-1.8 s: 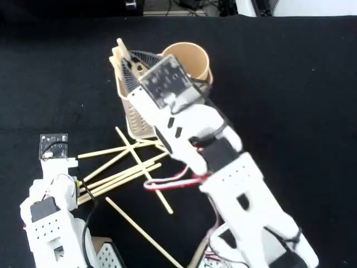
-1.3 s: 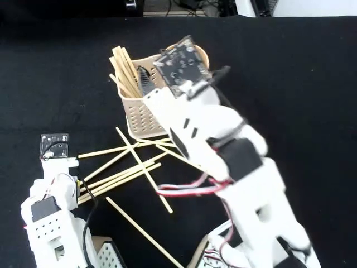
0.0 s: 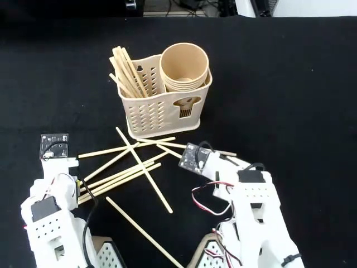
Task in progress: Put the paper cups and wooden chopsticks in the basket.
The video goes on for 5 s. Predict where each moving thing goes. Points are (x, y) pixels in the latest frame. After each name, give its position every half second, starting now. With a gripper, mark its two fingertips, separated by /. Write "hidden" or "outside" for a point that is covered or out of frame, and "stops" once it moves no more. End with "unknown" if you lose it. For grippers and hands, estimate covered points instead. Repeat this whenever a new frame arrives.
wooden chopstick: (200, 168) (202, 173) (202, 174) (185, 140) (154, 82) (133, 53) (121, 49) (117, 53) (130, 73) (133, 78) (133, 78)
left gripper: (70, 193)/(77, 192) (70, 193)/(77, 192) (70, 193)/(77, 192) (70, 193)/(77, 192) (70, 193)/(77, 192) (70, 193)/(77, 192) (70, 193)/(77, 192) (70, 192)/(77, 191) (69, 190)/(78, 190) (83, 198)/(92, 209) (98, 205)/(108, 220)
right gripper: (210, 181)/(217, 166) (213, 182)/(217, 173) (221, 182)/(223, 177) (207, 158)/(210, 152) (170, 113)/(176, 106) (146, 88)/(153, 80) (134, 79)/(140, 73) (140, 78)/(149, 73) (184, 92)/(201, 86) (230, 100)/(251, 98) (245, 104)/(266, 102)

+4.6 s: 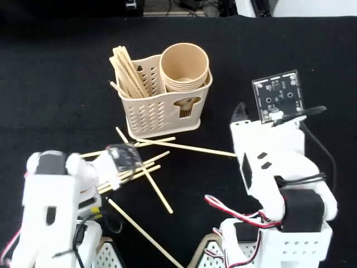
wooden chopstick: (149, 236) (150, 237) (150, 237) (150, 236) (149, 233) (148, 229) (147, 223) (146, 218) (145, 217) (145, 216) (145, 212)
left gripper: (88, 201)/(97, 216) (101, 207)/(112, 222) (115, 212)/(127, 228) (121, 215)/(131, 231) (122, 215)/(128, 231) (122, 214)/(126, 228) (123, 210)/(126, 223) (124, 208)/(126, 218) (125, 207)/(127, 216) (125, 207)/(127, 214) (126, 205)/(128, 211)
right gripper: (242, 102)/(263, 100) (246, 104)/(267, 103) (251, 106)/(271, 105) (252, 108)/(271, 107) (250, 110)/(269, 108) (249, 111)/(268, 109) (249, 111)/(268, 109) (249, 111)/(268, 109) (249, 111)/(268, 109) (249, 112)/(268, 110) (249, 115)/(268, 112)

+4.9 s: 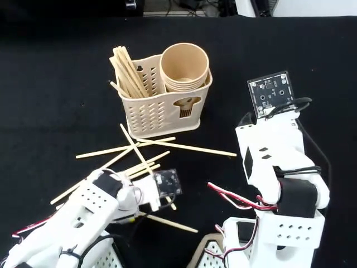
wooden chopstick: (144, 215) (148, 201) (151, 186) (153, 145) (152, 63) (139, 44) (140, 62) (142, 73) stops
wooden chopstick: (148, 167) (141, 155) (134, 142) (130, 135) stops
left gripper: (126, 207)/(127, 213) (128, 197)/(130, 203) (130, 188)/(132, 193) (134, 152)/(136, 157) (138, 77)/(143, 81) (135, 54)/(142, 55) (133, 51)/(147, 52) (107, 67)/(127, 67) (75, 120)/(95, 118) (64, 184)/(81, 182) (70, 195)/(85, 194)
right gripper: (249, 112)/(268, 110) (251, 124)/(269, 122) (253, 135)/(271, 134) (252, 151)/(270, 152) (247, 175)/(265, 177) (246, 181)/(264, 183) (243, 182)/(261, 183) (241, 182)/(259, 182) (233, 177)/(250, 174) (199, 177)/(213, 166) (158, 184)/(168, 169)

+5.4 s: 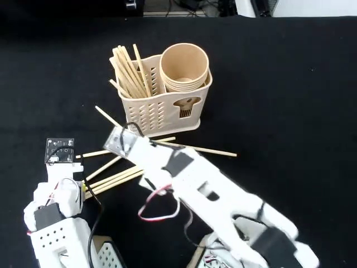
wooden chopstick: (130, 135) (130, 135) (130, 135) (130, 135) (130, 135) (131, 150) (134, 159) (139, 166) (142, 168) (153, 171) (147, 163)
wooden chopstick: (121, 174) (121, 174) (121, 174) (121, 174) (121, 173) (121, 174) (122, 174) (122, 174) (122, 174) (119, 177) (111, 170)
wooden chopstick: (105, 186) (106, 186) (106, 186) (106, 186) (106, 186) (106, 186) (107, 186) (107, 186) (108, 186) (129, 182) (187, 170)
wooden chopstick: (112, 186) (112, 187) (113, 190) (112, 188) (112, 187) (113, 188) (112, 188) (112, 187) (114, 187) (129, 186) (164, 176)
right gripper: (144, 180)/(153, 163) (142, 178)/(150, 161) (140, 179)/(148, 161) (142, 171)/(151, 155) (144, 159)/(152, 147) (151, 169)/(157, 159) (150, 176)/(155, 164) (147, 182)/(151, 166) (145, 180)/(149, 167) (164, 178)/(167, 171) (191, 179)/(193, 170)

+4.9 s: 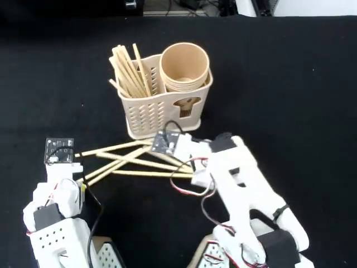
wooden chopstick: (147, 164) (146, 162) (146, 162) (146, 162) (139, 161) (130, 160) (125, 142) (120, 84) (124, 60) (131, 47) (138, 48)
wooden chopstick: (187, 169) (190, 176) (190, 176) (190, 176) (181, 174) (170, 172) (161, 154) (150, 107) (144, 80) (139, 60) (137, 55)
right gripper: (195, 178)/(197, 170) (175, 186)/(178, 170) (170, 180)/(175, 167) (166, 174)/(171, 165) (159, 172)/(163, 164) (151, 170)/(154, 164) (148, 153)/(151, 147) (145, 109)/(152, 102) (139, 79)/(147, 72) (132, 52)/(141, 48) (131, 46)/(141, 40)

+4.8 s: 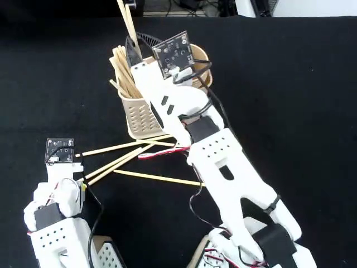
beige plastic basket: (165, 97) (165, 97) (165, 97) (165, 97) (165, 97) (165, 97) (168, 99) (170, 100) stops
wooden chopstick: (127, 95) (127, 95) (127, 95) (127, 95) (127, 95) (129, 97) (132, 99) (136, 102) stops
wooden chopstick: (133, 78) (133, 78) (133, 78) (133, 78) (133, 78) (134, 79) (136, 82) (138, 85) stops
wooden chopstick: (138, 74) (137, 75) (137, 75) (137, 75) (137, 75) (137, 76) (139, 79) (141, 82) stops
wooden chopstick: (134, 39) (144, 62) (154, 70) (159, 68) (159, 68) (159, 69) (160, 71) (161, 72) stops
wooden chopstick: (125, 145) (125, 145) (125, 145) (125, 145) (125, 145) (126, 148) (128, 156) (130, 164) stops
wooden chopstick: (186, 147) (186, 147) (186, 147) (186, 147) (186, 147) (186, 148) (186, 151) (186, 154) (186, 155) (186, 155) (187, 158)
wooden chopstick: (97, 172) (97, 172) (97, 172) (97, 172) (97, 172) (99, 174) (104, 180) (109, 185) (110, 187) (109, 187) (109, 175)
wooden chopstick: (111, 170) (111, 170) (111, 170) (111, 170) (111, 170) (112, 172) (114, 177) (117, 182) (117, 184) (116, 185) (101, 187)
wooden chopstick: (136, 47) (139, 65) (134, 82) (127, 92) (127, 92) (129, 93) (132, 96) (136, 99) stops
left gripper: (70, 195)/(85, 194) (70, 195)/(85, 194) (70, 195)/(85, 194) (63, 182)/(79, 181) (64, 155)/(81, 154) (83, 147)/(100, 151) (90, 159)/(106, 165) (96, 170)/(111, 179) (95, 180)/(108, 191) (88, 189)/(100, 203) (88, 189)/(92, 195)
right gripper: (128, 37)/(137, 33) (135, 59)/(149, 51) (154, 101)/(169, 92) (180, 153)/(194, 144) (194, 182)/(207, 173) stops

